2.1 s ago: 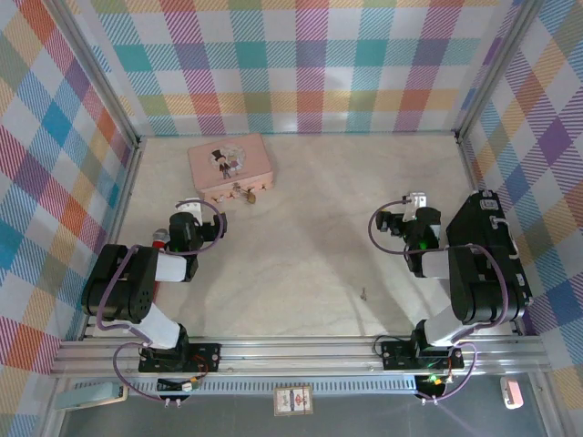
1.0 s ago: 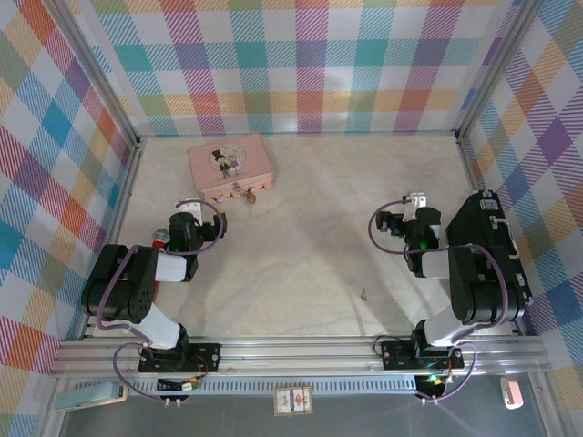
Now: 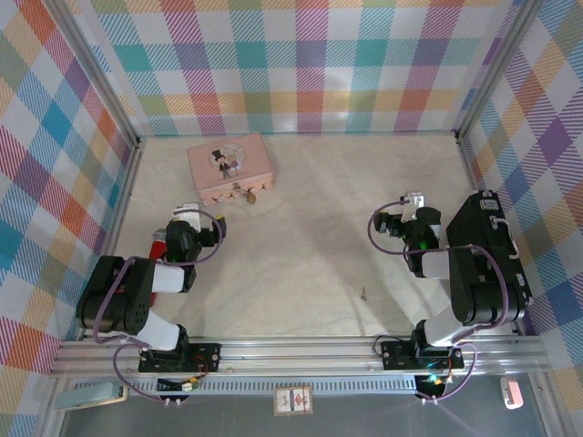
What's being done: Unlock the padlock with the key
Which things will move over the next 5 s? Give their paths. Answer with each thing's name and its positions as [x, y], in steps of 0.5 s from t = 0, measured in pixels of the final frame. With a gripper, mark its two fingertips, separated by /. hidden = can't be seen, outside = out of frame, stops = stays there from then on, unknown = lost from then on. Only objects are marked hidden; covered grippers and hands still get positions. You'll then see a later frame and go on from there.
robot's left gripper: [187, 218]/[217, 217] [183, 206]/[217, 207] [160, 215]/[191, 201] [183, 252]/[210, 237] [222, 263]/[250, 262] [222, 257]/[250, 258] stops
robot's right gripper: [381, 211]/[410, 209] [362, 211]/[392, 200] [358, 193]/[388, 181] [362, 222]/[388, 228] [353, 273]/[379, 282] [366, 296]/[378, 303] [364, 296]/[370, 300] [362, 295]/[368, 298] stops

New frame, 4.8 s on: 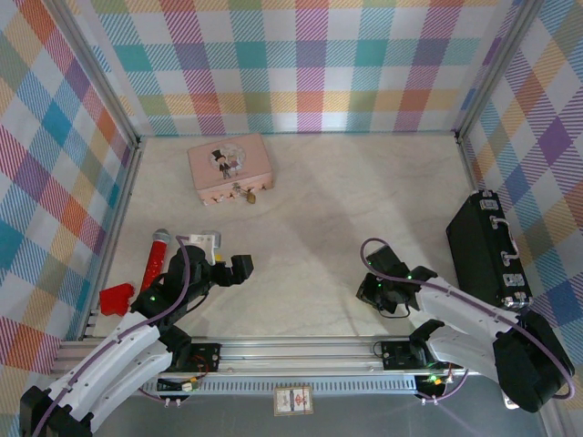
robot's left gripper: [221, 257]/[249, 257] [221, 256]/[249, 257] [221, 256]/[249, 257] [221, 256]/[249, 257] [221, 256]/[249, 257] [221, 256]/[249, 257] [221, 256]/[249, 257] [224, 262]/[252, 259] [251, 274]/[270, 256] [262, 258]/[264, 236] [276, 254]/[275, 235]
robot's right gripper: [360, 296]/[366, 300] [360, 294]/[365, 297] [359, 296]/[365, 299] [358, 295]/[363, 297] [356, 290]/[363, 293] [355, 293]/[362, 296] [356, 293]/[357, 293] [343, 273]/[343, 274] [317, 250]/[317, 250] [293, 240]/[293, 240] [277, 246]/[278, 246]

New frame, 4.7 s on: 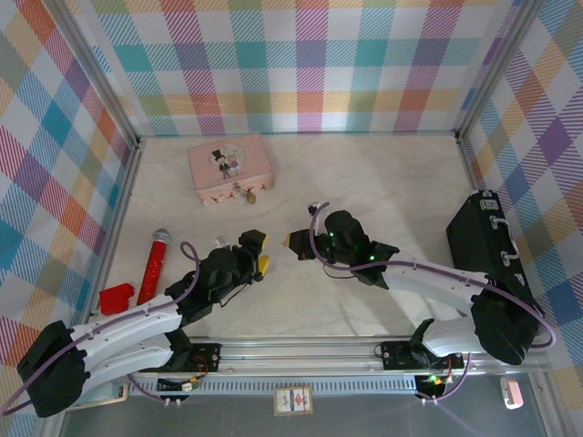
robot's right gripper: [287, 239]/[288, 239] [276, 247]/[276, 247] [273, 249]/[273, 249] [270, 244]/[271, 244] [270, 246]/[270, 246] [273, 250]/[274, 250] [272, 249]/[272, 249] [264, 249]/[265, 249] [269, 252]/[269, 252] [272, 254]/[272, 254] [284, 254]/[287, 253]

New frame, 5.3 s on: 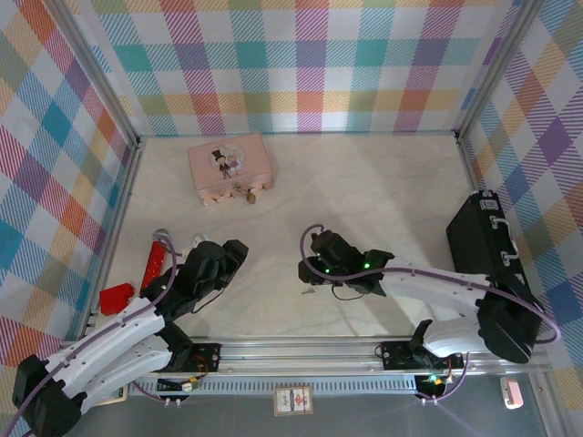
small metal key: [308, 291] [308, 291] [307, 286] [306, 273] [304, 259] [296, 243] [288, 233] [287, 234] [285, 235] stops
robot's left gripper: [233, 263]/[243, 247] [226, 269]/[241, 253] [224, 271]/[241, 255] [229, 270]/[244, 254] [255, 261]/[269, 249] [272, 252]/[288, 260] [286, 245]/[294, 253] [293, 247]/[294, 249] [290, 245]/[294, 250] [283, 241]/[288, 247] [285, 244]/[289, 248]
robot's right gripper: [301, 270]/[311, 270] [310, 290]/[322, 289] [311, 289]/[314, 288] [310, 282]/[310, 282] [301, 256]/[302, 256] [300, 229]/[300, 230] [290, 226]/[290, 226] [290, 226]/[290, 226] [288, 227]/[288, 228] [289, 226]/[289, 227] [284, 232]/[284, 232]

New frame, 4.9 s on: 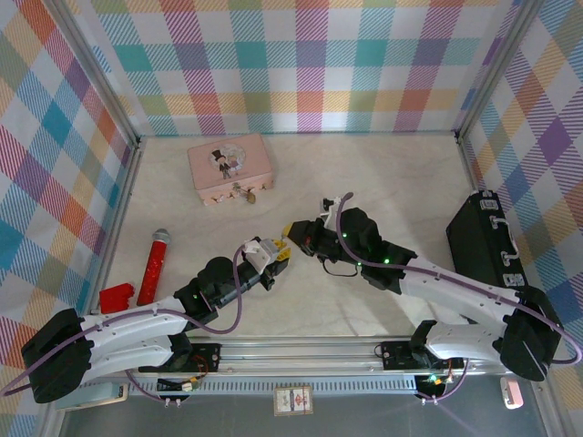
small metal key: [282, 238] [282, 240] [282, 243] hidden [314, 245] stops
robot's left gripper: [285, 243]/[289, 248] [285, 243]/[287, 246] [284, 243]/[284, 243] [291, 241]/[292, 241] [306, 239]/[306, 239] [311, 243]/[311, 243] stops
robot's right gripper: [284, 232]/[285, 232] [285, 234]/[285, 234] [286, 235]/[287, 235] [328, 229]/[334, 236] [327, 253]/[332, 263] [317, 250]/[320, 258] [321, 242]/[322, 248] [317, 243]/[318, 249] stops

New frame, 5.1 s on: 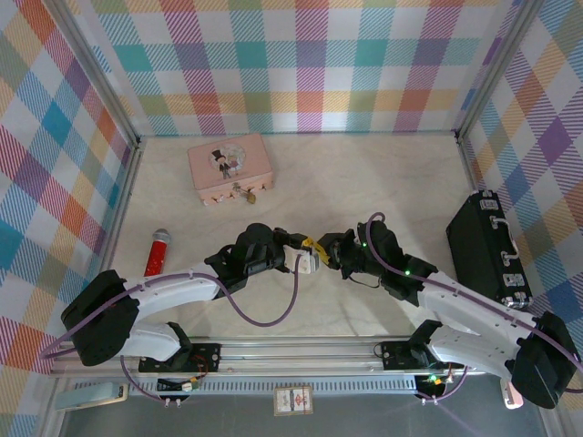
small metal key: [314, 245] [315, 245] [315, 244] [315, 244] [316, 244] [317, 243] [316, 235] [310, 226] [302, 225] stops
robot's left gripper: [311, 241]/[311, 241] [311, 242]/[311, 242] [311, 241]/[311, 241] [311, 244]/[311, 244] [311, 245]/[311, 245] [311, 244]/[311, 245] [279, 221]/[289, 233] [283, 230]/[291, 231] [296, 223]/[302, 222] [301, 222]/[302, 222] [298, 218]/[298, 218]
robot's right gripper: [316, 243]/[317, 247] [315, 241]/[316, 248] [318, 240]/[320, 247] [315, 241]/[317, 246] [313, 244]/[315, 249] [314, 246]/[315, 248] [328, 231]/[328, 232] [310, 227]/[310, 227] [306, 227]/[306, 227] [305, 227]/[305, 227] [310, 225]/[314, 224]

